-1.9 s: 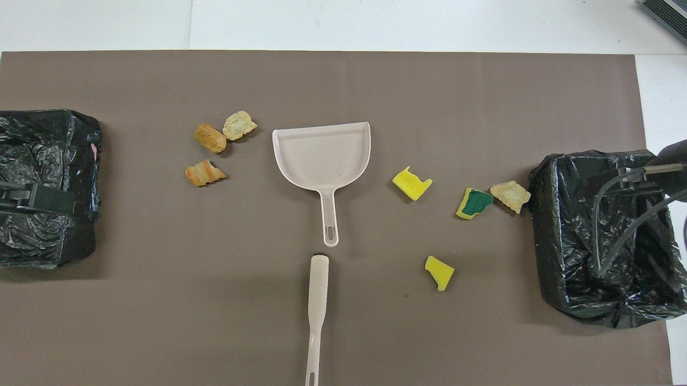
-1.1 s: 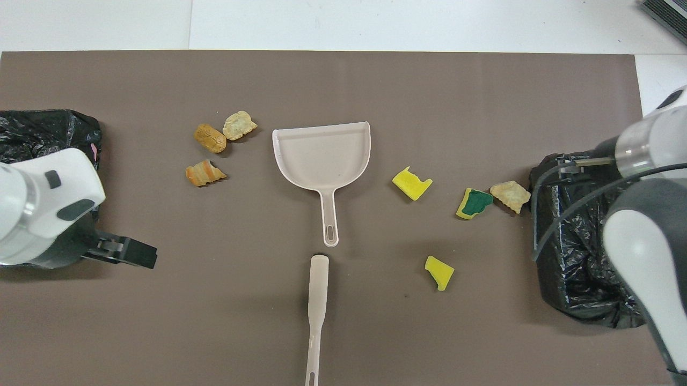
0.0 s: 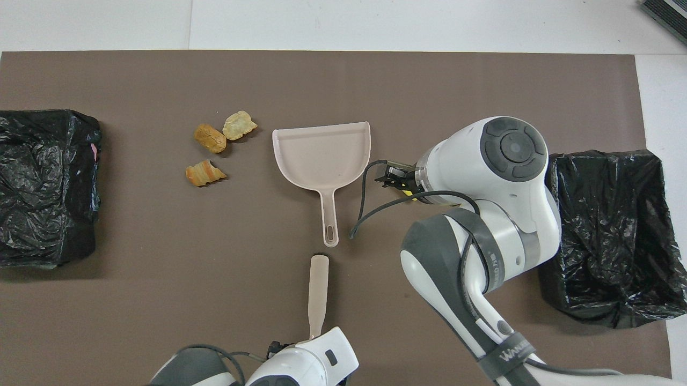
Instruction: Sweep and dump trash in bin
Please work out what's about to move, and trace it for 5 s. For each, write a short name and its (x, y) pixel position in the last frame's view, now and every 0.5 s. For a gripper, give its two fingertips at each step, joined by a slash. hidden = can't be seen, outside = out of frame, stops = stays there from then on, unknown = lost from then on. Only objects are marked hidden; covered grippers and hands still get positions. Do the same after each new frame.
beige dustpan: (323, 167) (323, 167) (323, 167) (323, 167) (323, 167) (323, 167) (323, 167) (323, 167) (322, 166) (348, 166) (352, 153)
beige hand brush: (317, 315) (317, 315) (317, 315) (317, 315) (302, 297) (244, 264) (177, 223) (156, 209) (153, 206) (149, 201) (144, 184)
robot's left gripper: (335, 359)/(292, 346) (339, 367)/(300, 355) (334, 363)/(305, 355) (326, 360)/(310, 357) (308, 340)/(296, 338) (242, 307)/(229, 305) (165, 263)/(152, 261) (143, 248)/(131, 245) (144, 246)/(132, 244) (139, 243)/(126, 240) (133, 226)/(121, 223)
robot's right gripper: (428, 196)/(387, 182) (428, 196)/(387, 182) (428, 196)/(387, 182) (428, 196)/(387, 182) (429, 196)/(387, 182) (411, 197)/(370, 183) (366, 233)/(325, 222) (355, 232)/(317, 223) (349, 227)/(321, 220) (342, 221)/(328, 218) (363, 201)/(348, 201)

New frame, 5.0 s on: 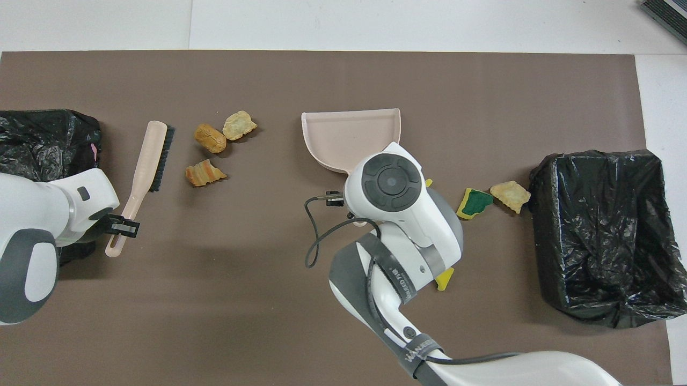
beige dustpan: (352, 153) (353, 151) (351, 165) (343, 182) (345, 184) (346, 185) (343, 189) (339, 194) stops
beige hand brush: (144, 183) (146, 176) (151, 166) (188, 150) (229, 167) (265, 190) (288, 208) (262, 209) (199, 191) (188, 190) (233, 204)
golden brown nugget: (210, 137) (210, 137) (210, 137) (219, 142) (253, 163) (290, 188) (319, 208) (328, 219) stops
pale rounded food piece: (239, 125) (239, 125) (239, 125) (242, 127) (273, 145) (308, 167) (334, 183) (341, 192) stops
orange striped pastry piece: (204, 173) (204, 173) (204, 173) (206, 174) hidden hidden (207, 178) hidden (207, 178) (219, 181) (261, 192)
robot's left gripper: (133, 225)/(121, 223) (136, 219)/(124, 216) (145, 205)/(133, 203) (180, 187)/(169, 184) (212, 201)/(203, 196) (250, 227)/(240, 221) (295, 258)/(284, 254) (277, 247)/(264, 249) (213, 232)/(200, 236) (177, 225)/(164, 226) (239, 243)/(228, 242)
robot's right gripper: (363, 201)/(349, 201) (402, 185)/(389, 192) (409, 187)/(401, 199) (402, 196)/(397, 209) (404, 195)/(399, 209) (405, 194)/(401, 208) (399, 191)/(395, 205) (395, 194)/(393, 209) stops

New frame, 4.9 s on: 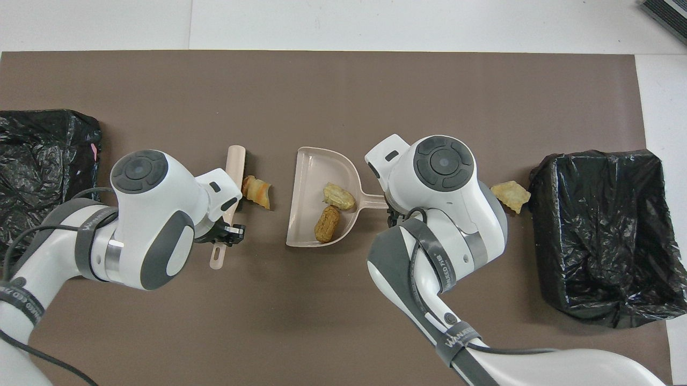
beige dustpan: (336, 197) (336, 197) (336, 196) (358, 178) (393, 162) (460, 165) (532, 183) (573, 194) (580, 195) (605, 202) (642, 224)
beige hand brush: (229, 204) (258, 208) (287, 213) (270, 214) (266, 231) (299, 283) (313, 308) stops
golden brown nugget: (327, 224) (328, 225) (328, 225) (349, 207) (382, 192) (447, 196) (517, 215) (556, 227) (562, 228) (587, 236) (618, 257)
pale rounded food piece: (339, 196) (341, 196) (342, 195) (365, 178) (399, 164) (464, 167) (532, 183) (571, 194) (577, 195) (603, 202) (640, 224)
orange striped pastry piece: (257, 192) (286, 196) (316, 199) (340, 181) (373, 166) (434, 169) (500, 187) (538, 199) (545, 200) (568, 206) (602, 227)
robot's left gripper: (228, 240)/(216, 239) (293, 264)/(282, 262) (292, 253)/(280, 252) (254, 241)/(241, 242) (268, 274)/(255, 274) (310, 326)/(298, 327) (321, 348)/(309, 348) (317, 347)/(308, 347) (323, 343)/(303, 344) (331, 335)/(290, 338) (322, 306)/(278, 313)
robot's right gripper: (393, 196)/(392, 210) (393, 196)/(392, 210) (392, 196)/(391, 210) (411, 179)/(408, 193) (457, 162)/(454, 176) (528, 162)/(526, 177) (608, 180)/(608, 195) (664, 196)/(664, 213) (663, 195)/(663, 212) (671, 198)/(671, 215) outside

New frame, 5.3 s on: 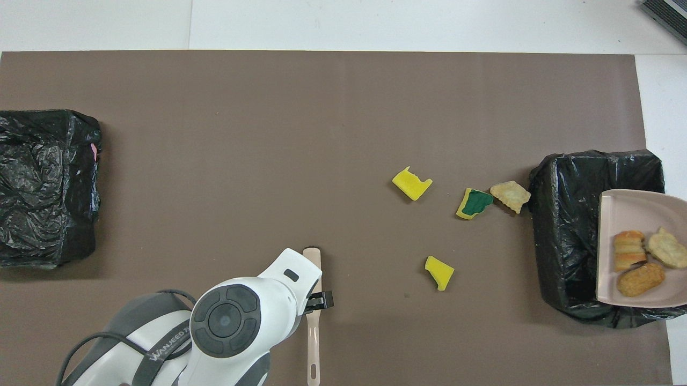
beige dustpan: (672, 249) (679, 246) (677, 233) (628, 187) (524, 158) (420, 136) (338, 136) (322, 140) stops
golden brown nugget: (641, 280) (596, 272) (572, 268) stops
pale rounded food piece: (668, 249) (625, 235) (598, 214) hidden hidden hidden (598, 214) stops
orange striped pastry piece: (629, 250) (586, 242) (576, 240) (576, 240) hidden hidden (576, 240) stops
robot's left gripper: (318, 299)/(273, 308) (316, 299)/(272, 308) (316, 300)/(272, 309) (315, 301)/(270, 310) (292, 279)/(246, 286) (230, 219)/(181, 215) (134, 189)/(88, 175) (116, 192)/(71, 175) (119, 193)/(74, 176) (128, 192)/(83, 176) (146, 192)/(101, 177)
robot's right gripper: outside outside outside outside (593, 166)/(580, 178) (473, 148)/(458, 155) (365, 157)/(350, 160) (343, 167)/(327, 169) (331, 185)/(316, 185) (343, 183)/(309, 177) (345, 226)/(301, 221)

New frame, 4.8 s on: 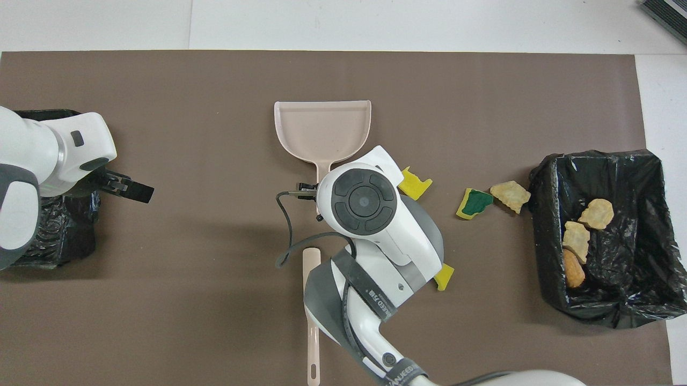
beige hand brush: (312, 311) (312, 311) (312, 311) (312, 311) (311, 309) (316, 299) (380, 258) (445, 216) (495, 202) (506, 196) (506, 195)
robot's left gripper: (146, 192)/(101, 177) (145, 192)/(101, 178) (145, 193)/(100, 178) (145, 196)/(102, 181) (145, 196)/(102, 182) (178, 189)/(135, 176) (260, 179)/(218, 173) (321, 185)/(281, 186) (346, 194)/(307, 195) (342, 182)/(311, 183) (331, 187)/(318, 187)
robot's right gripper: (357, 196)/(313, 190) (333, 271)/(289, 267) (332, 325)/(289, 324) (331, 348)/(300, 349) (319, 346)/(308, 346) (321, 339)/(309, 339) (384, 306)/(371, 307) (466, 256)/(455, 260) (525, 236)/(515, 240) stops

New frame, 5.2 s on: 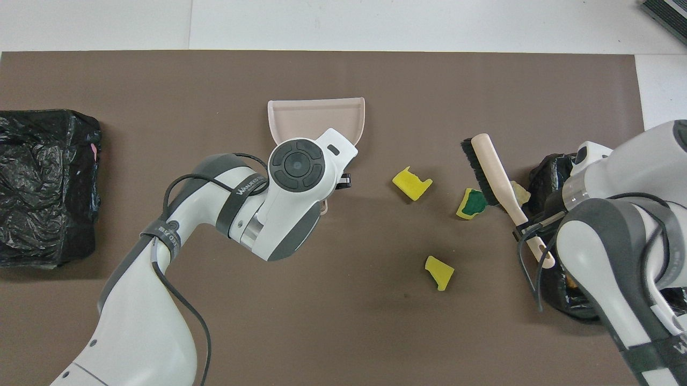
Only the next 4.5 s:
beige dustpan: (318, 142) (295, 132) (288, 117) (287, 122) (286, 139) (285, 153) (282, 160) (283, 173) (292, 186) (297, 190)
beige hand brush: (506, 195) (513, 186) (520, 180) (532, 185) (533, 204) (507, 221) (457, 221) (430, 210) (449, 201) (433, 215)
notched yellow sponge piece: (411, 183) (411, 183) (411, 183) (411, 183) (411, 183) (411, 183) (399, 183) (372, 181) (357, 180) (357, 180)
green and yellow sponge piece: (473, 203) (473, 203) (473, 203) (473, 203) (473, 203) (469, 204) (437, 207) (393, 212) stops
pale angular food piece: (511, 195) (511, 195) (511, 195) (511, 195) (510, 195) (509, 194) hidden (409, 188) (397, 187) (397, 187)
robot's left gripper: (326, 184)/(313, 185) (276, 176)/(263, 172) (254, 158)/(242, 152) (245, 155)/(236, 146) (236, 172)/(230, 161) (235, 180)/(229, 169) (231, 180)/(226, 168) (221, 185)/(218, 172) (238, 198)/(237, 185) (240, 201)/(239, 188)
robot's right gripper: (527, 232)/(517, 236) (536, 219)/(526, 224) (545, 210)/(535, 216) (552, 217)/(541, 220) (542, 241)/(529, 239) (517, 259)/(505, 257) (465, 257)/(453, 256) (419, 253)/(407, 252) (485, 233)/(473, 232) (452, 247)/(442, 247)

